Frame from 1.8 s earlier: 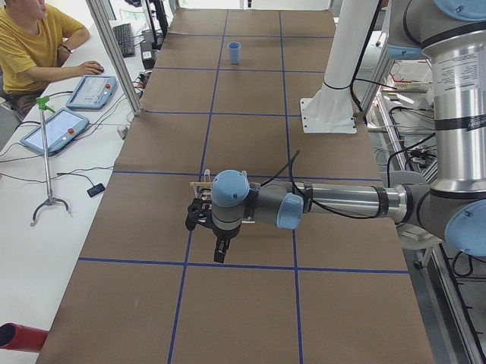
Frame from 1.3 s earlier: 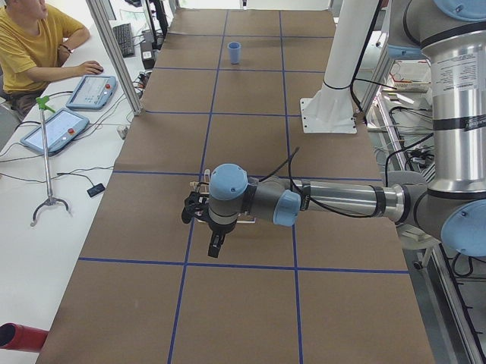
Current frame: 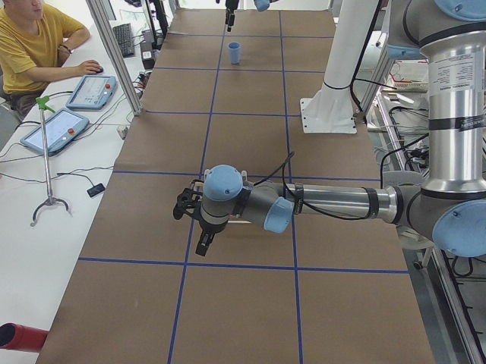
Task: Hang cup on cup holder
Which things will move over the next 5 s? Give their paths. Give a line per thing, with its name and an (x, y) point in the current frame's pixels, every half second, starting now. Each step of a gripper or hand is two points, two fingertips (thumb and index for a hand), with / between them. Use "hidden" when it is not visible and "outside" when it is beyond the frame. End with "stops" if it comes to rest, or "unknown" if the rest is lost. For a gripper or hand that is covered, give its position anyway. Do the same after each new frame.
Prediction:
light blue cup: (235, 53) (235, 53) (235, 53) (232, 52) (225, 49) (221, 47) (227, 49) (233, 51) hidden hidden hidden
human hand on the left: (94, 66)/(102, 68) (94, 66)/(102, 68) (94, 66)/(102, 68) (94, 65)/(102, 68) (93, 64)/(100, 66) (91, 63)/(97, 64) (85, 58)/(91, 61) (79, 53)/(84, 57) (77, 51)/(82, 55) stops
human hand on the right: (57, 62)/(60, 68) (57, 62)/(60, 68) (57, 62)/(60, 68) (57, 62)/(60, 68) (57, 63)/(60, 68) (58, 62)/(61, 68) (63, 59)/(68, 65) (68, 56)/(74, 62) (64, 55)/(69, 62) (54, 57)/(59, 63) (45, 58)/(49, 64)
robot's left gripper: (202, 250)/(214, 225) (202, 250)/(214, 225) (202, 250)/(213, 225) (202, 250)/(213, 225) (196, 240)/(208, 216) (182, 209)/(193, 184) (187, 165)/(193, 139) (197, 121)/(201, 96) (216, 86)/(217, 61) (239, 67)/(237, 42) (253, 59)/(250, 35)
robot's right gripper: (229, 34)/(227, 27) (232, 46)/(229, 38) (233, 48)/(232, 44) (232, 45)/(232, 45) (224, 40)/(224, 40) (218, 39)/(218, 39) (221, 41)/(221, 41) (230, 47)/(230, 47) (244, 50)/(244, 51) (261, 45)/(261, 46) (266, 40)/(266, 41)

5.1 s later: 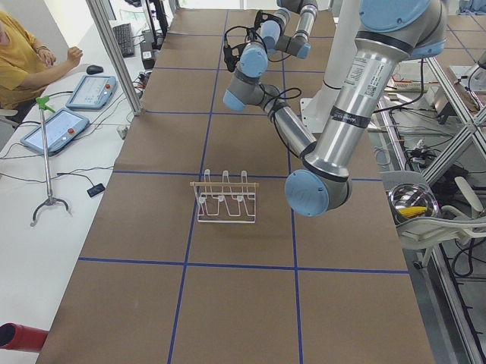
light blue cup: hidden hidden hidden hidden hidden hidden hidden hidden hidden (210, 96) (207, 117)
human hand on the left: (77, 49)/(82, 52) (70, 50)/(75, 54) (72, 58)/(77, 62) (75, 62)/(79, 67) stops
human hand on the right: (43, 58)/(48, 64) (47, 50)/(55, 53) (61, 54)/(66, 58) (69, 56)/(73, 62) (70, 56)/(74, 62) (70, 56)/(74, 62) (69, 58)/(73, 64) stops
robot's left gripper: (255, 59)/(252, 35) (264, 55)/(260, 31) (267, 55)/(263, 31) (267, 52)/(263, 32) (268, 50)/(265, 32) (265, 53)/(262, 35) (253, 66)/(251, 48) (236, 80)/(236, 62) (221, 92)/(222, 74) (211, 108)/(214, 91) (206, 128)/(210, 112)
robot's right gripper: (267, 40)/(266, 41) (266, 40)/(266, 41) (265, 42)/(264, 43) (264, 42)/(264, 43) (264, 38)/(261, 46) (259, 36)/(254, 54) (237, 47)/(235, 57) (220, 46)/(220, 48) (217, 41)/(216, 35) (221, 28)/(218, 20) (228, 22)/(224, 14)

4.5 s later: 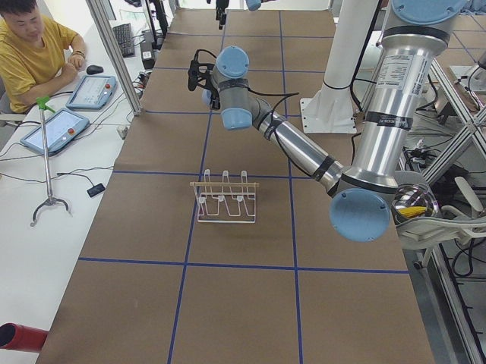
light blue cup: (210, 96) (207, 118) (204, 138) (205, 154) (207, 163) (209, 170) (209, 174) (207, 177) stops
robot's left gripper: (211, 109)/(214, 91) (206, 128)/(210, 112) (203, 148)/(207, 134) (203, 159)/(208, 147) (204, 164)/(209, 152) (206, 172)/(211, 160) (206, 176)/(211, 165) (204, 178)/(209, 167) (202, 178)/(208, 166) (198, 174)/(205, 159) (183, 196)/(195, 179)
robot's right gripper: (222, 28)/(218, 20) (228, 22)/(224, 14) (230, 21)/(227, 14) (231, 21)/(228, 14) (232, 21)/(229, 14) (232, 21)/(229, 14) (232, 21)/(229, 14) (232, 21)/(229, 14) (232, 22)/(229, 14) (233, 22)/(231, 15) (235, 16)/(232, 9)

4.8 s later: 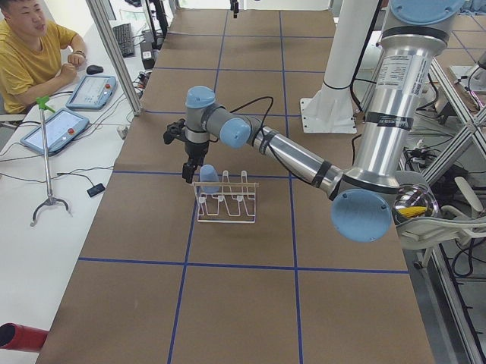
human hand on the left: (72, 64)/(77, 70) (74, 65)/(79, 70) (76, 65)/(81, 70) (77, 65)/(81, 70) (74, 67)/(78, 71) (73, 66)/(78, 70) (73, 65)/(78, 69) (69, 68)/(73, 73) (60, 75)/(65, 81) (52, 82)/(56, 89) (52, 83)/(57, 89)
human hand on the right: (68, 59)/(72, 64) (68, 58)/(72, 64) (66, 58)/(71, 64) (65, 59)/(70, 64) (65, 59)/(70, 64) (66, 59)/(71, 64) (67, 59)/(72, 64) (62, 51)/(65, 53) (52, 36)/(52, 33) (42, 22)/(39, 13) (46, 20)/(41, 12)
robot's left gripper: (189, 182)/(199, 166) (172, 226)/(187, 204) (192, 272)/(203, 245) (213, 283)/(221, 255) (212, 278)/(221, 250) (212, 276)/(221, 248) (217, 275)/(226, 248) stops
robot's right gripper: (235, 20)/(232, 13) (236, 8)/(234, 2) outside outside outside stops

